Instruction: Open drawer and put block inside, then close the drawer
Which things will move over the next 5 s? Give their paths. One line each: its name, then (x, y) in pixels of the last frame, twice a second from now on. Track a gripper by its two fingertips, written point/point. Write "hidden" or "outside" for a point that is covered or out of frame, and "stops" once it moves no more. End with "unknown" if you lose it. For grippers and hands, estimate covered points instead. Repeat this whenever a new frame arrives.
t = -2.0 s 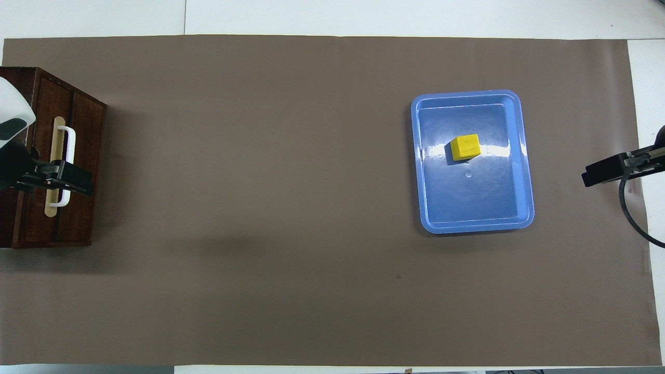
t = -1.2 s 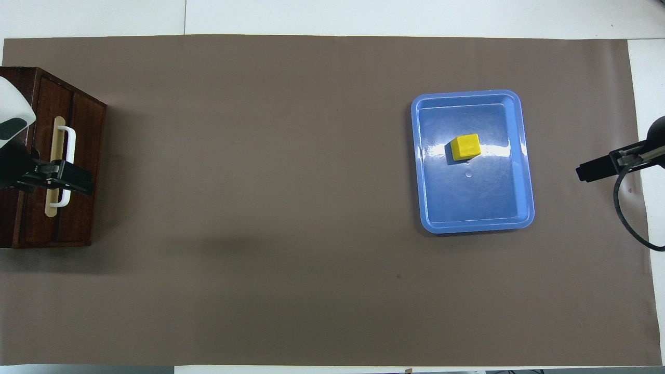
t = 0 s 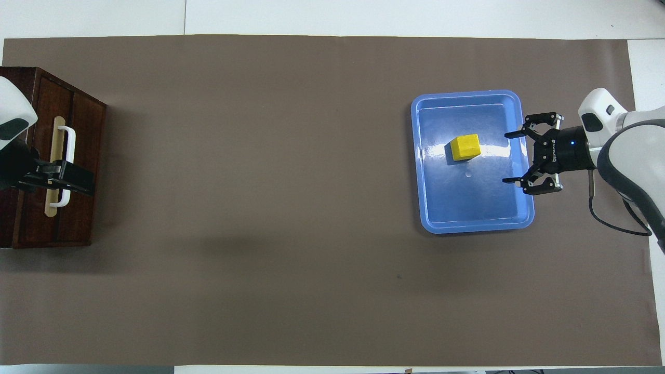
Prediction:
yellow block: (465, 148) (465, 148) (465, 148) (465, 148) (465, 148) (465, 148) (465, 148) (461, 145) (447, 128) (396, 120) (325, 119)
wooden drawer with white handle: (19, 163) (19, 163) (19, 163) (19, 163) (19, 163) (19, 163) (37, 161) (73, 162) (85, 163) stops
robot's left gripper: (88, 189)/(32, 186) (92, 188)/(36, 185) (106, 162)/(49, 158) (104, 160)/(53, 154) (109, 163)/(60, 158) (115, 160)/(68, 154) (139, 153)/(94, 151) (185, 152)/(141, 154) (196, 152)/(153, 155) (181, 127)/(136, 146) (206, 122)/(185, 162)
robot's right gripper: (506, 137)/(504, 178) (491, 141)/(496, 180) (486, 126)/(493, 165) (478, 128)/(485, 165) (473, 131)/(480, 167) (468, 130)/(475, 166) (463, 135)/(468, 160) (459, 133)/(463, 154) (443, 114)/(446, 137) (381, 106)/(382, 130) (317, 103)/(314, 129)

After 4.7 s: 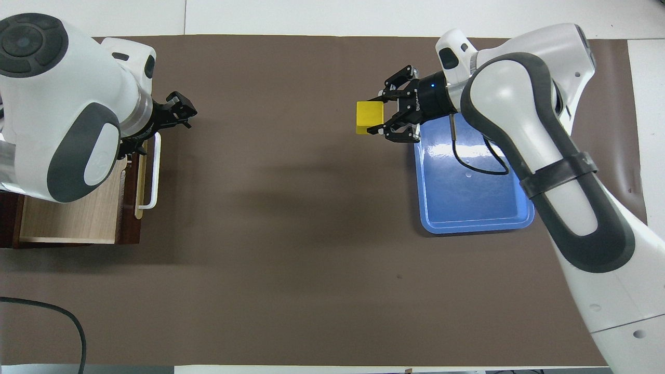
yellow block: (370, 117) (284, 120) (269, 124) (264, 127) (262, 129) (263, 129) (252, 129) (191, 125) (129, 122) (76, 126) (74, 151)
robot's left gripper: (193, 122)/(158, 154) (214, 121)/(202, 165) (237, 111)/(231, 157) (247, 106)/(242, 152) (255, 105)/(250, 149) (257, 116)/(253, 146) (255, 118)/(252, 145) (255, 120)/(252, 147) (205, 112)/(202, 140) (62, 109)/(57, 138) (64, 138)/(59, 165)
robot's right gripper: (351, 104)/(351, 129) (289, 106)/(285, 132) (272, 112)/(267, 139) (265, 117)/(260, 144) (265, 117)/(260, 144) (266, 117)/(260, 144) (265, 119)/(260, 145) (271, 108)/(260, 150) (286, 104)/(275, 148) (346, 85)/(334, 127) (424, 75)/(411, 113)

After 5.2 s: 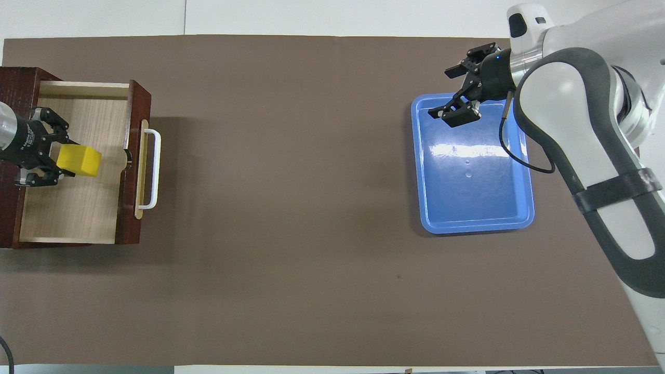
yellow block: (79, 160) (85, 173) (89, 174) (90, 175) (87, 175) (64, 175) hidden hidden hidden hidden hidden
wooden drawer with white handle: (86, 163) (86, 163) (86, 163) (86, 163) (82, 164) (56, 162) (21, 163) stops
robot's left gripper: (72, 146)/(67, 171) (77, 157)/(72, 186) (75, 130)/(68, 174) (153, 134)/(145, 177) (137, 139)/(131, 180) (101, 135)/(96, 177) (46, 136)/(39, 178) (38, 129)/(18, 173) (72, 165)/(19, 194) (87, 171)/(31, 187) (80, 168)/(23, 177)
robot's right gripper: (447, 74)/(431, 111) (507, 75)/(487, 111) (582, 92)/(547, 122) (648, 155)/(596, 165) outside/(606, 197) (661, 184)/(602, 186) outside/(609, 179) outside/(606, 177) (663, 175)/(602, 177) stops

